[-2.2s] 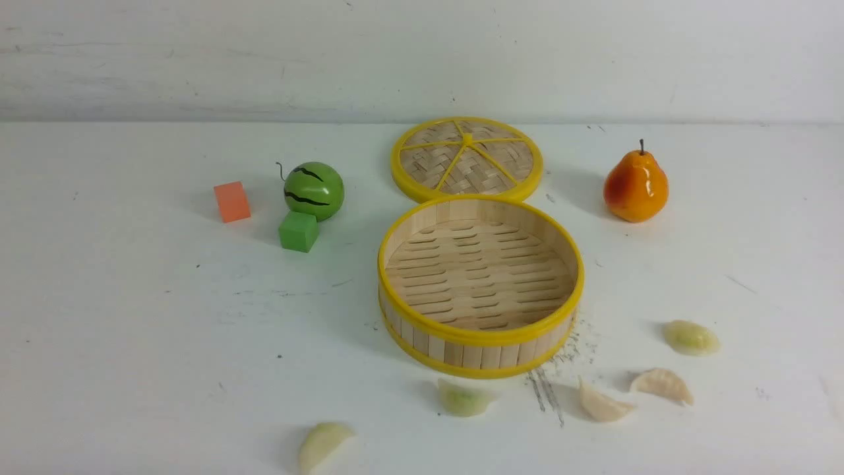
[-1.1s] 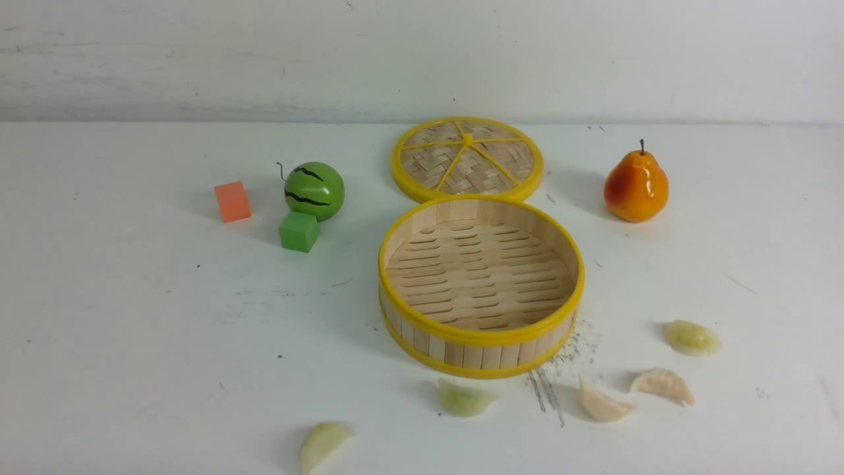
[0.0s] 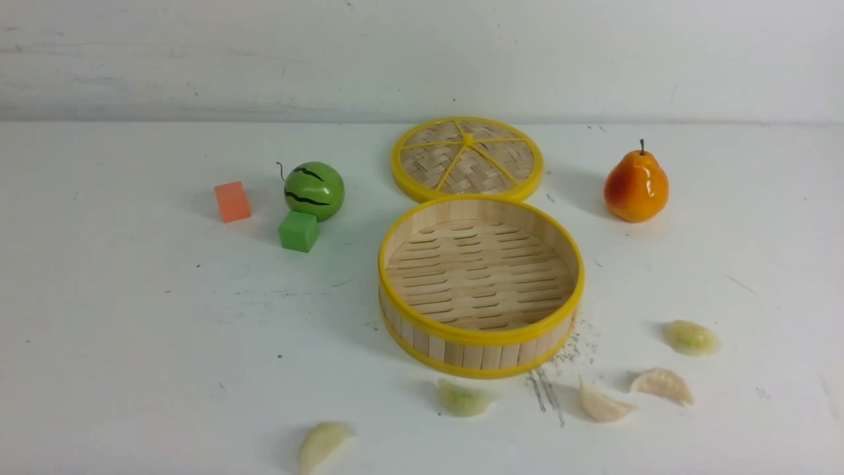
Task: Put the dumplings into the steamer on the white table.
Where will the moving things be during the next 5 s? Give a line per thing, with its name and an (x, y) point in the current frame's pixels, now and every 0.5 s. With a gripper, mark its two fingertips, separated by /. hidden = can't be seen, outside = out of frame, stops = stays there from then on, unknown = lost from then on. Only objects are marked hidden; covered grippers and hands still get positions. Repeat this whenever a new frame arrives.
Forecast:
pale green dumpling: (323, 445) (323, 445) (323, 445) (323, 445) (321, 446) (319, 448) (343, 398) (407, 272) (471, 278) (495, 280) (494, 278)
robot's left gripper: outside outside outside/(61, 464) (1, 383)/(17, 379) (122, 355)/(122, 355) (282, 408)/(329, 443) (315, 433)/(347, 451) (405, 260)/(431, 267) (490, 259)/(513, 260) (458, 234)/(521, 240) (511, 254)/(548, 293)
robot's right gripper: outside outside outside outside (774, 320)/(774, 320) (736, 354)/(736, 354) (734, 351)/(735, 351) (734, 341)/(734, 340) (747, 352)/(748, 352) (748, 352)/(749, 352) (778, 358)/(780, 356)

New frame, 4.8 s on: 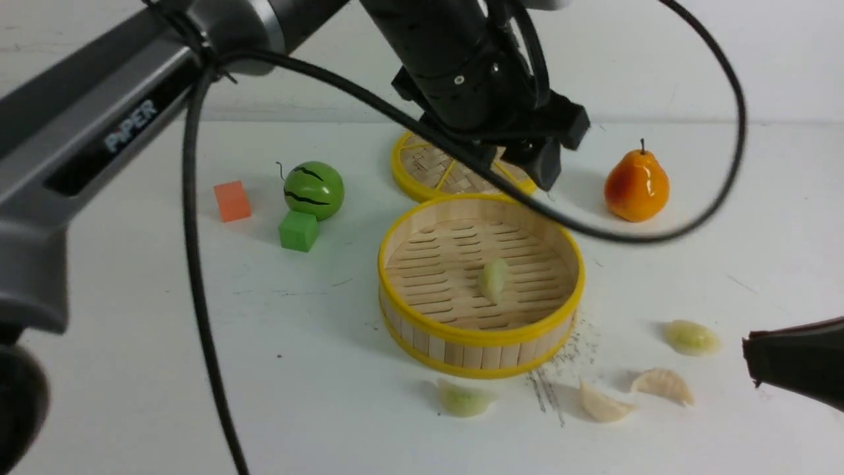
pale green dumpling: (466, 398) hidden hidden hidden hidden (473, 261) (446, 245) (454, 256) stops
pinkish white dumpling: (604, 404) (604, 404) (604, 404) (604, 404) (604, 404) (604, 404) (604, 404) (604, 404) (604, 405) (603, 408) (591, 368)
robot's left gripper: (495, 162)/(550, 182) (451, 380)/(466, 426) (480, 379)/(486, 423) (474, 396)/(479, 436) (443, 403)/(451, 423) (478, 230)/(499, 238) (443, 241)/(469, 244) (399, 109)/(439, 116) (273, 153)/(273, 153) (146, 434)/(146, 434) (123, 454)/(123, 454)
robot's right gripper: (751, 355)/(753, 354) (816, 356)/(819, 353) (815, 355)/(820, 351) (815, 356)/(820, 351) (814, 356)/(821, 350) (814, 354)/(822, 347) (789, 376)/(799, 369) (726, 320)/(726, 320) (617, 383)/(622, 378) (570, 434)/(603, 396) (574, 382)/(592, 365)

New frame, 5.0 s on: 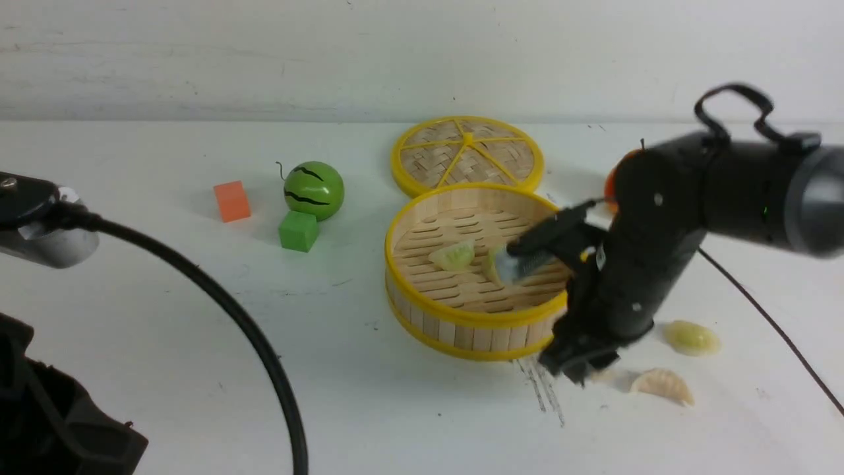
pinkish white dumpling: (591, 368) (467, 236) (463, 289) (448, 285) stops
pinkish white dumpling: (662, 385) (662, 385) (662, 385) (662, 385) (662, 385) (659, 380) (553, 227) (534, 260) stops
pale green dumpling: (691, 338) (691, 338) (691, 338) (691, 338) hidden (691, 338) (691, 338) (691, 338) (691, 338) (694, 342) (682, 318)
robot's left gripper: (123, 454)/(123, 454) (118, 462)/(118, 462) (119, 465)/(119, 465) (125, 470)/(126, 470) (126, 466)/(129, 467) (115, 457)/(119, 459) (119, 457)/(124, 461) (128, 472)/outside outside outside outside
robot's right gripper: (574, 382)/(592, 365) (447, 228)/(469, 223) (445, 292)/(476, 282) (614, 291)/(653, 266) (649, 384)/(680, 358) (645, 387)/(657, 375) (541, 222)/(558, 219) (530, 250)/(570, 243) (648, 308)/(688, 279) (665, 356)/(705, 336) (653, 318)/(673, 309)

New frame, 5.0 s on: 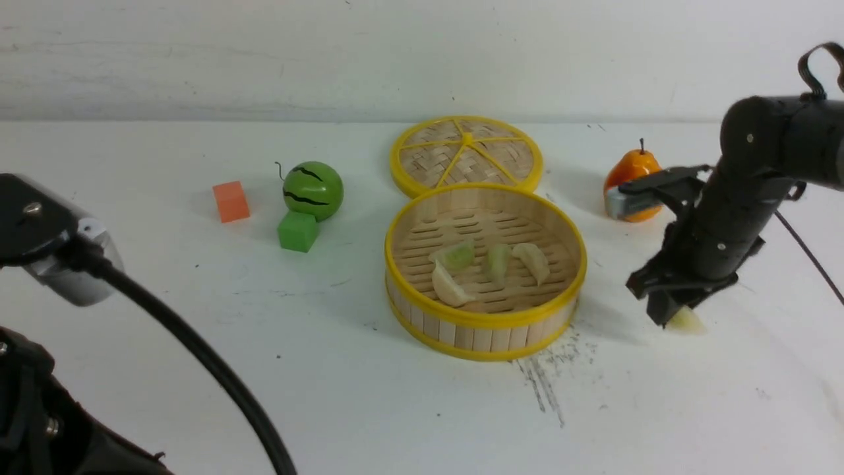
pale green dumpling: (682, 318) (506, 270) (492, 294) stops
robot's right gripper: (653, 318)/(673, 309) (485, 258)/(505, 250) (473, 252)/(513, 242) (512, 141)/(517, 139) (688, 156)/(689, 156) (723, 148)/(724, 147) (828, 254)/(830, 252) outside outside stops

